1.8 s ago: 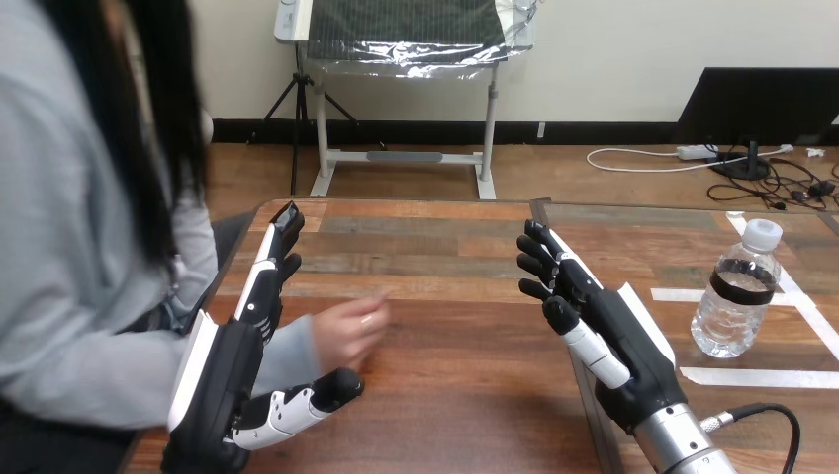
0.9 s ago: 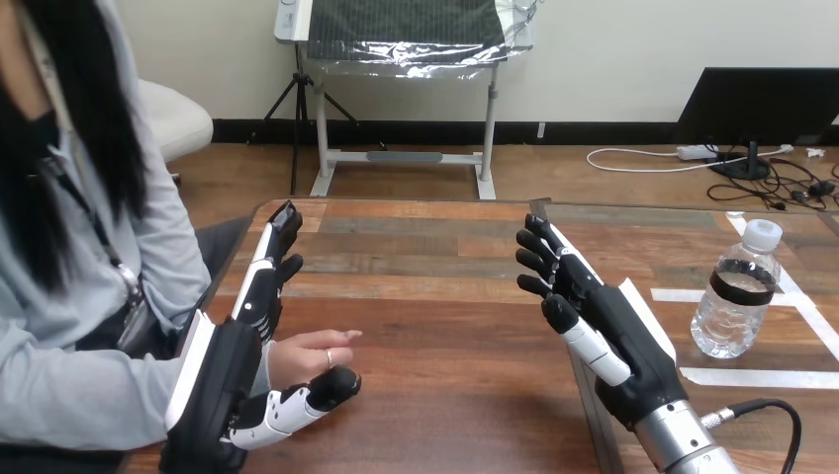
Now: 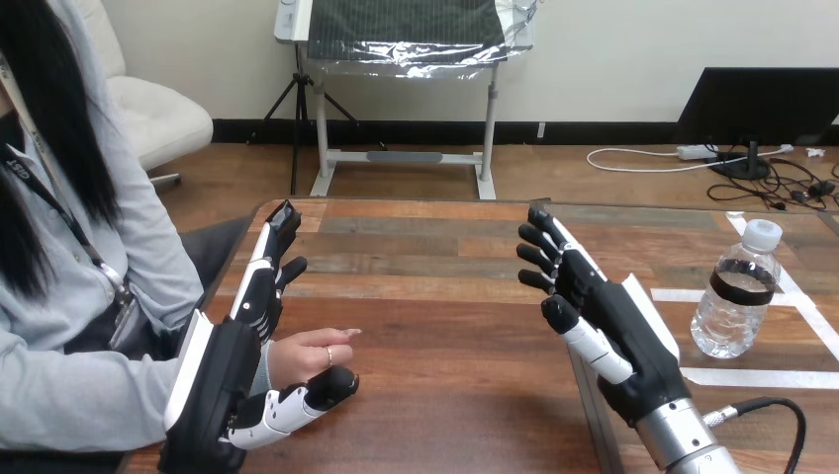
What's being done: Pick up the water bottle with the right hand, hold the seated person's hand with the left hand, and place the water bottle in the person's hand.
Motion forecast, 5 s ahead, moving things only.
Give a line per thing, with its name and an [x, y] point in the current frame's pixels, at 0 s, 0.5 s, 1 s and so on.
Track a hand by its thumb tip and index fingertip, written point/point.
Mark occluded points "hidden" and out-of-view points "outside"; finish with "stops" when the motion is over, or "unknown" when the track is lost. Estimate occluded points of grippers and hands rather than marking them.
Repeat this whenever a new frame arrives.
left robot hand: [353, 378]/[288, 203] [354, 380]/[288, 203] [349, 378]/[283, 202] [344, 376]/[277, 201] [339, 375]/[270, 201] [336, 376]/[266, 202] [330, 375]/[260, 200] [329, 376]/[257, 199] [327, 376]/[257, 199] [324, 377]/[253, 201] [320, 379]/[249, 204]
right robot hand: [548, 302]/[532, 210] [557, 297]/[552, 198] [590, 269]/[602, 163] [622, 224]/[650, 112] [654, 167]/[699, 50] [678, 123]/[741, 3] [692, 111]/[775, 7] [688, 123]/[796, 31] [688, 127]/[803, 43] [687, 141]/[802, 66] [685, 157]/[799, 91]

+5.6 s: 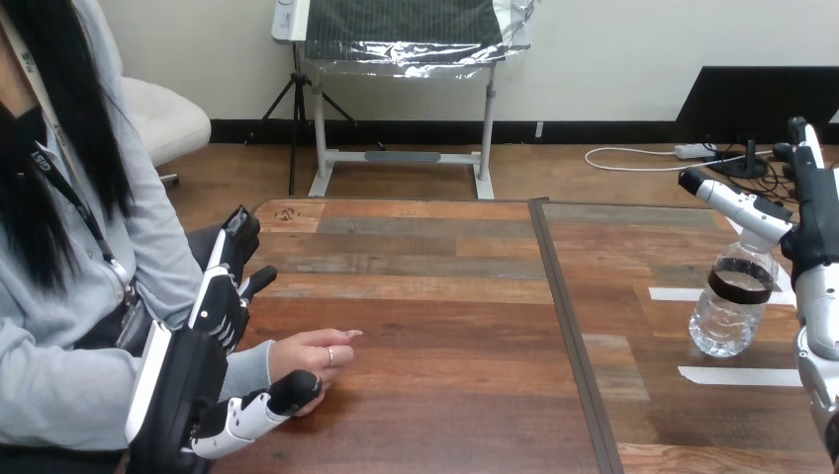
clear water bottle: [737, 292] [737, 292] [737, 292] [737, 292] [737, 292] [735, 291] [726, 290] [711, 289] [709, 289] [706, 289] [701, 289]
left robot hand: [316, 381]/[244, 207] [314, 383]/[244, 209] [313, 385]/[242, 210] [311, 386]/[242, 210] [308, 386]/[239, 209] [301, 387]/[232, 209] [295, 390]/[226, 210] [292, 390]/[222, 210] stops
right robot hand: [683, 175]/[796, 122] [680, 186]/[789, 135] [678, 194]/[783, 144] [675, 201]/[777, 154] [669, 210]/[768, 163] [663, 218]/[759, 166] [656, 226]/[749, 171] [644, 237]/[732, 185] [641, 237]/[726, 185] [639, 234]/[721, 185] [634, 235]/[715, 184]

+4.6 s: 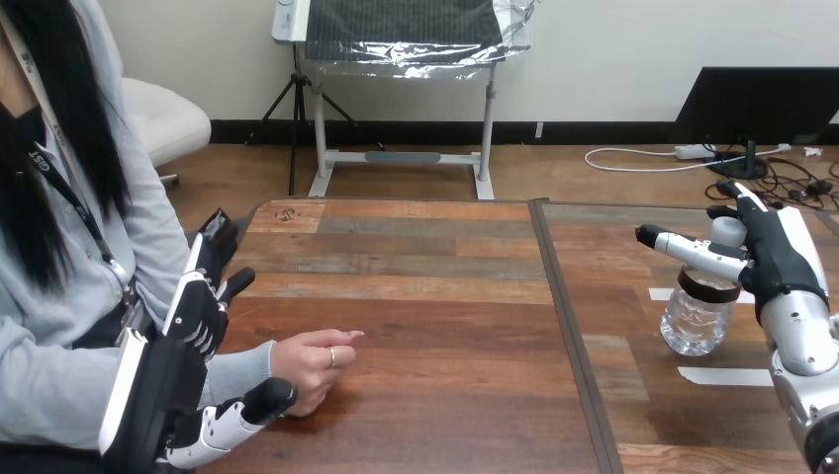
clear water bottle: [705, 289] [700, 289] [699, 289] [698, 289] [697, 289] [696, 289] [686, 294] [684, 298] [687, 299] [684, 295] [676, 288]
right robot hand: [638, 233]/[720, 185] [633, 235]/[714, 184] [631, 239]/[711, 184] [628, 241]/[708, 186] [628, 242]/[708, 187] [628, 253]/[699, 197] [622, 284]/[677, 242] [619, 297]/[664, 271] [621, 295]/[663, 274] [617, 290]/[658, 270] [610, 283]/[650, 261]

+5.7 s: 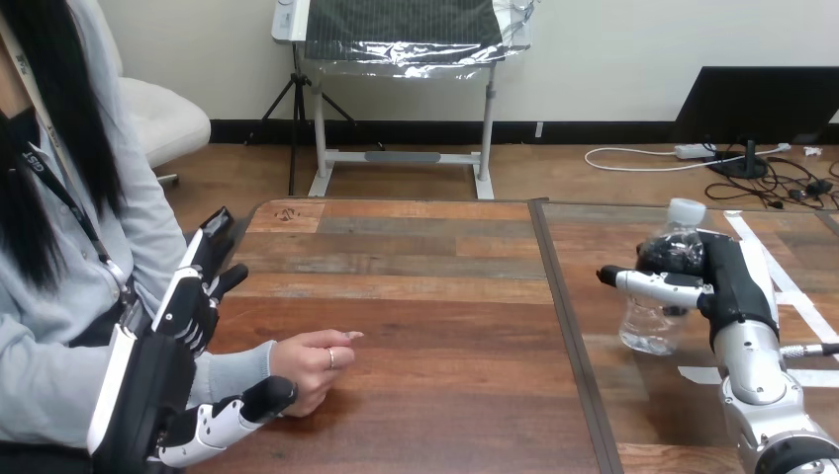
clear water bottle: [665, 279] [648, 266] [620, 253] [598, 249] [594, 243] [593, 237] [593, 232] [593, 221] [593, 210] [593, 199] [595, 185]
left robot hand: [292, 388]/[225, 208] [306, 390]/[228, 213] [319, 397]/[243, 223] [312, 406]/[259, 240] [278, 422]/[254, 266] [254, 433]/[252, 284] [240, 428]/[259, 290] [238, 436]/[257, 308] [239, 447]/[253, 329] [240, 459]/[249, 351] [239, 460]/[247, 355]
right robot hand: [599, 274]/[640, 249] [582, 265]/[621, 237] [555, 258]/[591, 224] [534, 254]/[568, 219] [530, 246]/[562, 213] [530, 240]/[560, 207] [531, 235]/[560, 201] [530, 226]/[559, 191] [529, 216]/[558, 179] [528, 206]/[557, 167] [529, 194]/[558, 154]
person's hand with ring: [362, 334]/[351, 356] [362, 334]/[352, 356] [362, 334]/[353, 356] [364, 335]/[354, 357] [363, 338]/[353, 361] [361, 342]/[352, 364] [363, 343]/[354, 364] [365, 347]/[355, 367] [368, 351]/[357, 371] [370, 355]/[359, 375] [371, 358]/[358, 378]

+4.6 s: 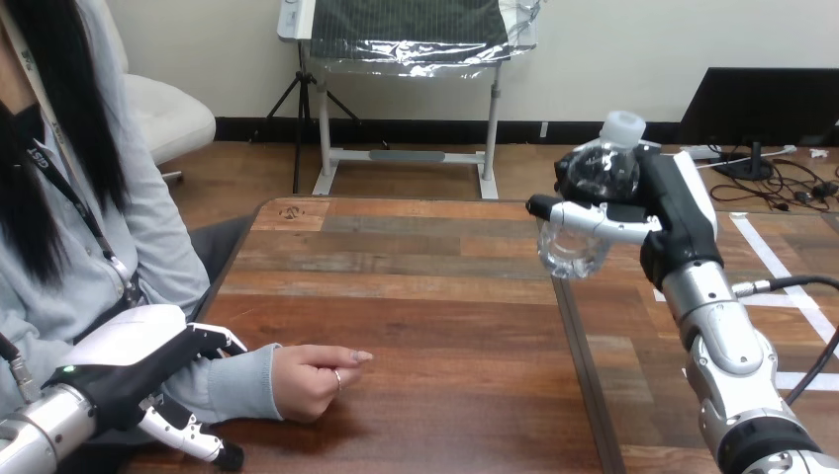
clear water bottle: [593, 196] [595, 182] [596, 178] [598, 175] [596, 177] [587, 184] [576, 191] [565, 201] [553, 222] [541, 244] [517, 260]
left robot hand: [240, 461]/[248, 355] [239, 460]/[246, 355] [240, 460]/[251, 357] [241, 459]/[251, 360] [237, 451]/[245, 364] [237, 447]/[243, 366] [241, 448]/[246, 367] [245, 448]/[249, 367] [250, 443]/[256, 360] [254, 439]/[264, 354] [262, 431]/[273, 343]
right robot hand: [528, 204]/[557, 165] [530, 191]/[558, 152] [531, 189]/[558, 149] [532, 187]/[559, 147] [530, 188]/[557, 148] [523, 193]/[549, 153] [515, 201]/[539, 160] [506, 211]/[529, 169] [495, 231]/[517, 191] [484, 251]/[505, 212] [458, 269]/[478, 229]
person's hand with ring: [371, 356]/[359, 376] [371, 359]/[358, 378] [373, 366]/[358, 385] [376, 371]/[359, 389] [374, 369]/[358, 389] [373, 374]/[358, 395] [375, 385]/[360, 407] [377, 390]/[366, 416] [381, 371]/[387, 414] [385, 352]/[408, 411] [391, 340]/[423, 405]

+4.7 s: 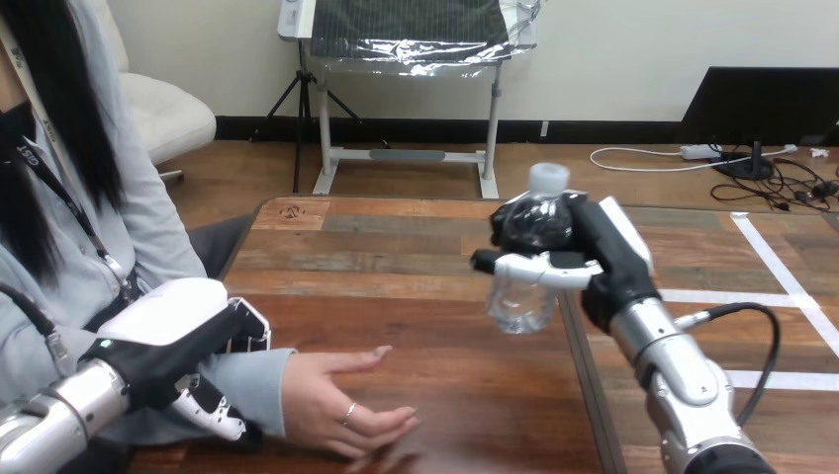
clear water bottle: [532, 250] [506, 266] [485, 278] [467, 283] [450, 286] [437, 288] [437, 290] [435, 287] [433, 282] [431, 277] [431, 275]
left robot hand: [257, 436]/[269, 351] [265, 427]/[275, 338] [275, 410]/[287, 319] [290, 398]/[303, 306] [301, 386]/[314, 294] [311, 377]/[323, 284] [312, 377]/[325, 284] [312, 375]/[326, 282] [312, 372]/[326, 280] [312, 369]/[327, 277] [311, 365]/[329, 276]
right robot hand: [473, 259]/[493, 220] [448, 275]/[468, 234] [426, 287]/[444, 245] [409, 293]/[426, 250] [391, 302]/[407, 256] [376, 309]/[392, 261] [375, 312]/[390, 264] [373, 310]/[387, 262] [371, 305]/[384, 257] [369, 301]/[381, 251] [369, 300]/[381, 245]
person's hand with ring: [391, 348]/[416, 411] [392, 335]/[427, 401] [395, 327]/[442, 390] [406, 322]/[463, 382] [415, 313]/[475, 361] [422, 305]/[484, 343] [424, 307]/[481, 342] [424, 305]/[478, 339] [422, 300]/[475, 335] [421, 296]/[473, 331] [422, 295]/[473, 327]

